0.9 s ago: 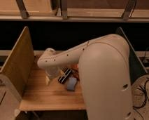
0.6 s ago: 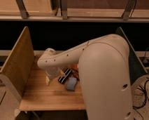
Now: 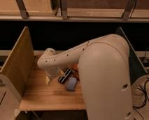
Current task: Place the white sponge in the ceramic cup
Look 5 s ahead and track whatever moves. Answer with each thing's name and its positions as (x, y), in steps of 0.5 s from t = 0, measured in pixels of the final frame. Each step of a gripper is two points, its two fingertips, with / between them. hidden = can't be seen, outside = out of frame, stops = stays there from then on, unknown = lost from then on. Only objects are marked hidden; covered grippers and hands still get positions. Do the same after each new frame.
robot's right gripper: (49, 86)/(63, 77) (49, 86)/(63, 77) (49, 86)/(63, 77) (51, 81)/(66, 75) (56, 78)/(72, 75) (64, 84)/(79, 82) (68, 83)/(83, 82) (68, 84)/(83, 83) (65, 85)/(79, 85) (65, 86)/(79, 86) (64, 84)/(78, 83)

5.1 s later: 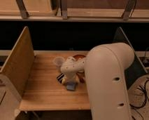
grey-blue sponge: (72, 84) (72, 84) (70, 85) (66, 76) (62, 66) (62, 67) (61, 60) (60, 55) (58, 52) (58, 56) (58, 57)
robot's right gripper: (63, 84)/(78, 83) (64, 83)/(76, 81) (68, 83)/(72, 82) (66, 77)/(67, 77) (60, 61)/(61, 61) (60, 62)/(61, 61) (63, 55)/(64, 54) (59, 51)/(60, 51) (56, 49)/(57, 48) (55, 52)/(56, 51) (53, 55)/(60, 50)

